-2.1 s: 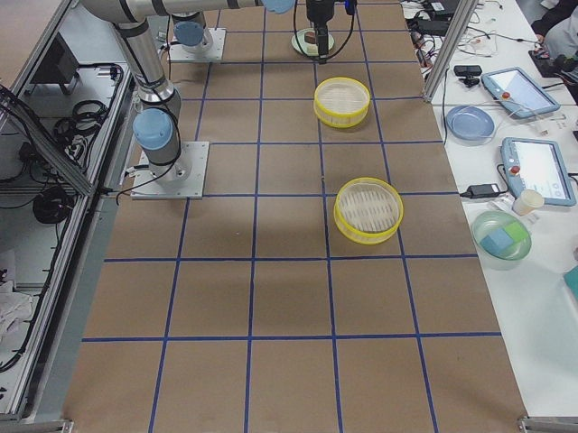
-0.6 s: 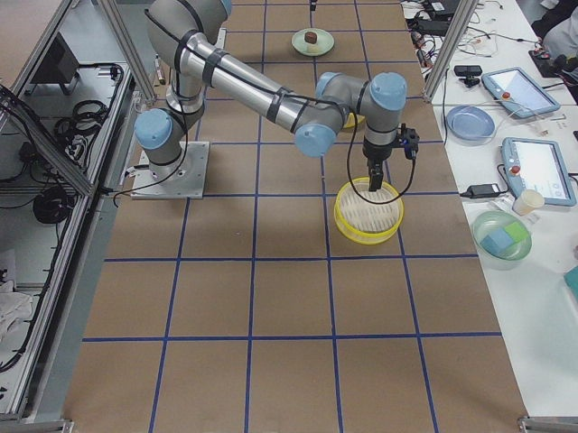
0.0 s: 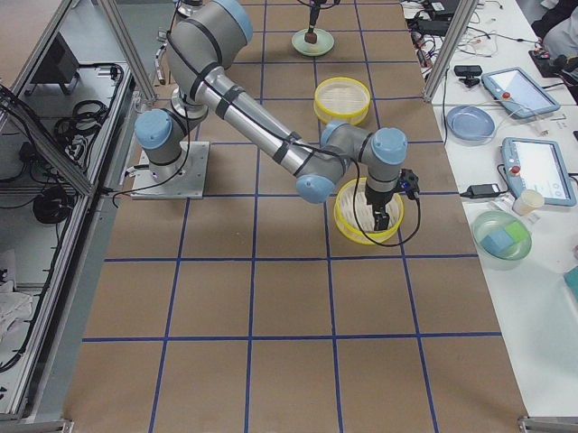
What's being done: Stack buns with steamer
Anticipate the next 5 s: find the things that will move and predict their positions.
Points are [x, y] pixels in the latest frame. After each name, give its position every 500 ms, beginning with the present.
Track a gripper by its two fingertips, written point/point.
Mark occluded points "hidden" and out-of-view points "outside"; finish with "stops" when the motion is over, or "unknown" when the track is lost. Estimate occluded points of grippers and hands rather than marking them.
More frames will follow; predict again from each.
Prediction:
yellow steamer basket: [368, 210] [368, 210] [368, 211] [368, 211] [359, 212] [361, 196] [365, 177] [367, 155] [366, 129] [362, 112] [357, 99]
white bun: [322, 40] [322, 40] [322, 40] [322, 40] [335, 33] [340, 47] [344, 66] [346, 80] hidden hidden hidden
robot's left gripper: [311, 28]/[310, 34] [312, 40]/[310, 46] [310, 47]/[309, 51] [317, 40]/[317, 41] [332, 31]/[332, 31] [347, 48]/[348, 48] [347, 74]/[348, 74] [343, 82]/[346, 82] [339, 79]/[350, 79] [346, 62]/[357, 62] [345, 28]/[352, 31]
robot's right gripper: [371, 205]/[377, 230] [369, 220]/[376, 239] [366, 227]/[371, 243] [365, 233]/[369, 243] [367, 237]/[368, 239] [370, 230]/[371, 232] [368, 209]/[368, 212] [373, 177]/[373, 179] [368, 145]/[367, 147] [365, 130]/[365, 131] [359, 110]/[358, 112]

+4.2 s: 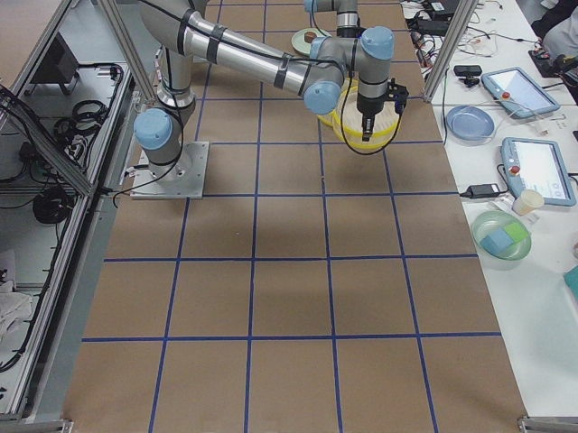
yellow steamer basket: [366, 119] [360, 107] [355, 94] [350, 84] [347, 86] stops
robot's left gripper: [340, 77]/[351, 77] [348, 48]/[359, 49] [338, 20]/[344, 27] [319, 26]/[318, 34] [315, 31]/[310, 39] [314, 34]/[309, 42] [312, 39]/[311, 41] [322, 29]/[322, 30] [330, 23]/[330, 24] [339, 22]/[340, 22] [346, 32]/[347, 33]
robot's right gripper: [366, 138]/[366, 140] [363, 124]/[363, 126] [354, 100]/[354, 102] [348, 101]/[348, 103] [347, 104]/[347, 105] [344, 103]/[344, 105] [342, 105]/[342, 106] [343, 106]/[343, 108] [343, 107]/[343, 108] [347, 100]/[346, 108] [340, 73]/[339, 89]

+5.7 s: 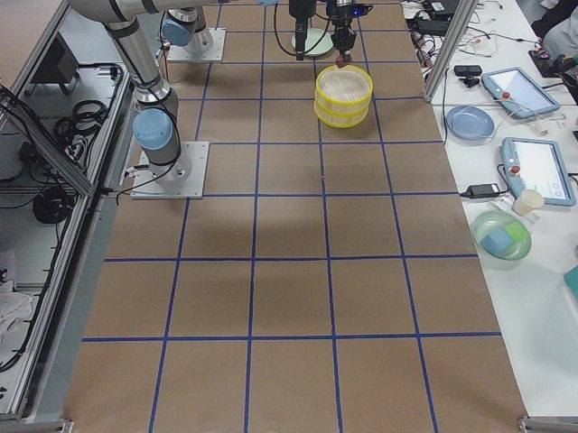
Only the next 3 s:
brown bun: [343, 61] [346, 77] [348, 84] stops
robot's left gripper: [344, 61]/[346, 61] [339, 66]/[350, 67] [347, 47]/[357, 50] [342, 11]/[346, 20] outside outside outside
robot's right gripper: [302, 44]/[301, 61] [307, 48]/[309, 65] [311, 47]/[313, 65] [309, 42]/[312, 59] stops

